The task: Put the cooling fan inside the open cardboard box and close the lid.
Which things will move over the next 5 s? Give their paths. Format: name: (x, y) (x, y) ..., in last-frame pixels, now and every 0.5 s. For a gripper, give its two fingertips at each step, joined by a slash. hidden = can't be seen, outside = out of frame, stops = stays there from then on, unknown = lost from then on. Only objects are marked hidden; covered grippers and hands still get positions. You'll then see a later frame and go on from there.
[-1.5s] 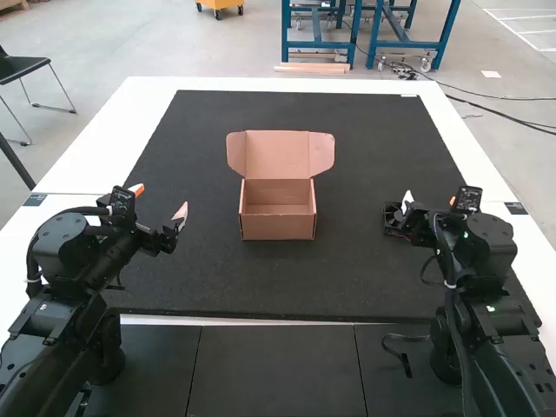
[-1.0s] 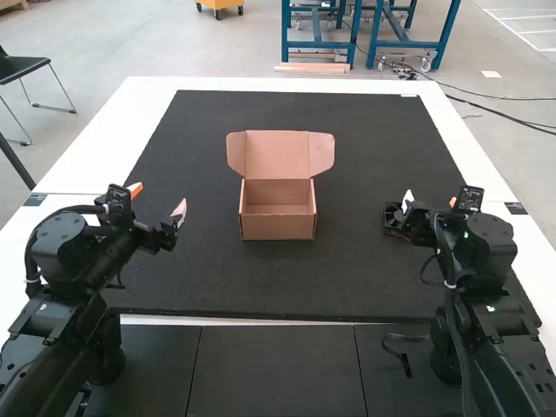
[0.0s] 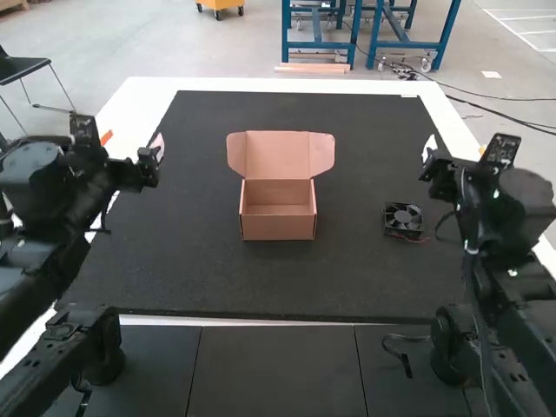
robot's left gripper: (112, 137)/(157, 138) (142, 134)/(182, 135) (180, 151)/(217, 158) (177, 140)/(214, 146) (179, 140)/(216, 146) (179, 143)/(216, 149) stops
robot's right gripper: (433, 140)/(480, 147) (422, 117)/(468, 122) (447, 130)/(492, 137) (427, 178)/(465, 182) (419, 203)/(456, 208) (426, 215)/(461, 220) (425, 216)/(460, 220) (424, 217)/(458, 221) (415, 220)/(449, 223) (414, 218)/(448, 221) (424, 220)/(459, 224)

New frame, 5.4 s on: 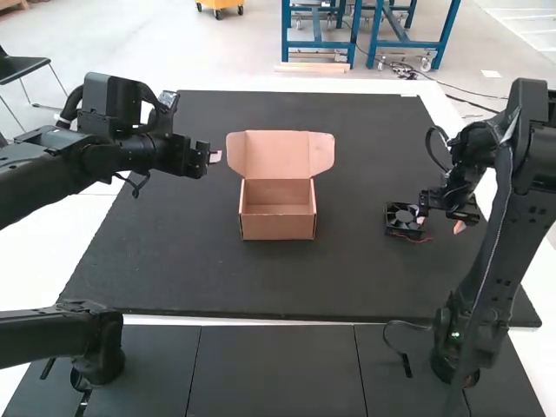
black cooling fan: (405, 219) (403, 220) (400, 222) (399, 212) (382, 207) (339, 208) (308, 219) (285, 219) (274, 201) (271, 194) (284, 187)
robot's left gripper: (178, 148)/(215, 154) (178, 148)/(215, 154) (178, 160)/(215, 166) (172, 168)/(210, 176) (171, 175)/(208, 184) (171, 178)/(208, 186) (172, 175)/(209, 183) (172, 170)/(210, 177) (174, 171)/(211, 177) (173, 173)/(210, 179) (174, 175)/(211, 181)
robot's right gripper: (421, 225)/(454, 229) (424, 224)/(424, 224) (419, 225)/(419, 225) (423, 201)/(423, 201) (416, 212)/(416, 212) (363, 211)/(363, 211) (329, 218)/(329, 218) (306, 222)/(306, 222) (294, 202)/(294, 202) (291, 193)/(291, 193) (306, 185)/(306, 185)

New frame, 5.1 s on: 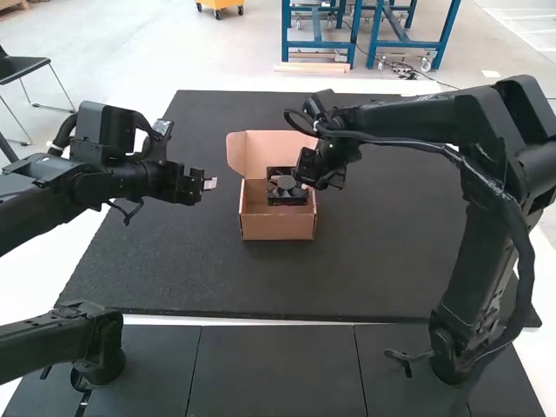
black cooling fan: (287, 186) (281, 191) (276, 195) (272, 207) (271, 213) stops
robot's left gripper: (174, 176)/(211, 181) (174, 176)/(211, 181) (175, 175)/(211, 180) (173, 173)/(210, 178) (174, 172)/(211, 175) (181, 158)/(218, 160) (176, 154)/(214, 155) (178, 153)/(215, 154) (181, 148)/(218, 149) (181, 154)/(217, 155) (186, 151)/(222, 151)
robot's right gripper: (306, 186)/(306, 186) (301, 193)/(301, 193) (292, 195)/(292, 195) (289, 198)/(297, 199) (266, 167)/(291, 171) (299, 154)/(333, 153) (324, 146)/(357, 145) (322, 139)/(355, 138) (319, 145)/(351, 144) (314, 151)/(345, 150) (313, 151)/(344, 150)

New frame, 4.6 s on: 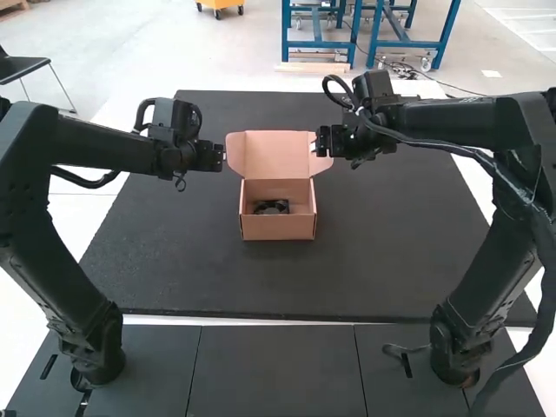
robot's left gripper: (181, 154)/(217, 155) (188, 153)/(223, 153) (195, 154)/(230, 153) (198, 155)/(232, 154) (200, 155)/(234, 154) (201, 157)/(235, 156) (209, 161)/(243, 160) (209, 167)/(243, 167) (208, 172)/(242, 172) (204, 169)/(238, 169) (200, 177)/(234, 178)
robot's right gripper: (314, 150)/(345, 149) (313, 151)/(344, 150) (312, 147)/(339, 148) (318, 141)/(331, 142) (323, 140)/(326, 140) (317, 141)/(317, 141) (304, 147)/(304, 147) (303, 160)/(303, 160) (305, 167)/(305, 167) (301, 183)/(301, 183) (307, 199)/(307, 199)

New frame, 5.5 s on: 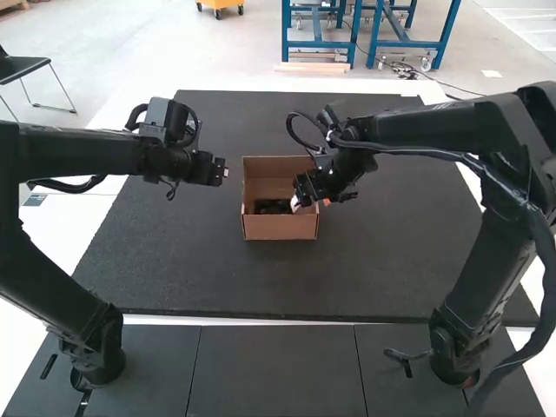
robot's left gripper: (186, 170)/(222, 172) (181, 131)/(218, 132) (201, 132)/(236, 134) (222, 144)/(256, 149) (221, 158)/(255, 163) (221, 184)/(253, 190) (231, 195)/(263, 202) (226, 191)/(259, 197) (189, 126)/(226, 128) (158, 132)/(198, 135) (116, 149)/(159, 152)
robot's right gripper: (296, 208)/(324, 200) (305, 179)/(335, 173) (321, 157)/(355, 149) (329, 171)/(363, 162) (330, 172)/(364, 163) (331, 171)/(365, 163) (333, 171)/(367, 163) (333, 171)/(367, 163) (363, 133)/(401, 130) (415, 130)/(457, 132) (414, 159)/(457, 159)

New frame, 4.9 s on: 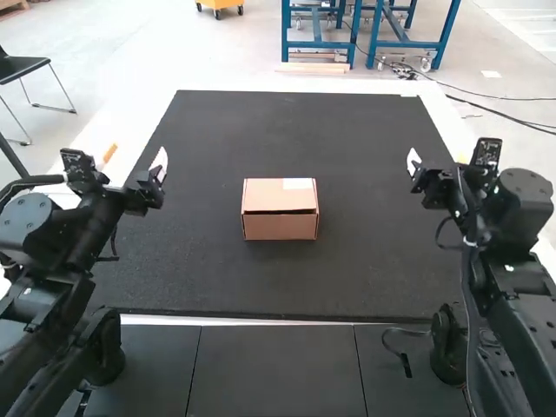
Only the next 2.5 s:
robot's left gripper: (117, 151)/(161, 153) (130, 168)/(170, 175) (116, 184)/(159, 188) (118, 195)/(161, 201) stops
robot's right gripper: (414, 156)/(457, 156) (412, 174)/(455, 173) (403, 194)/(443, 196) (400, 199)/(440, 201) stops

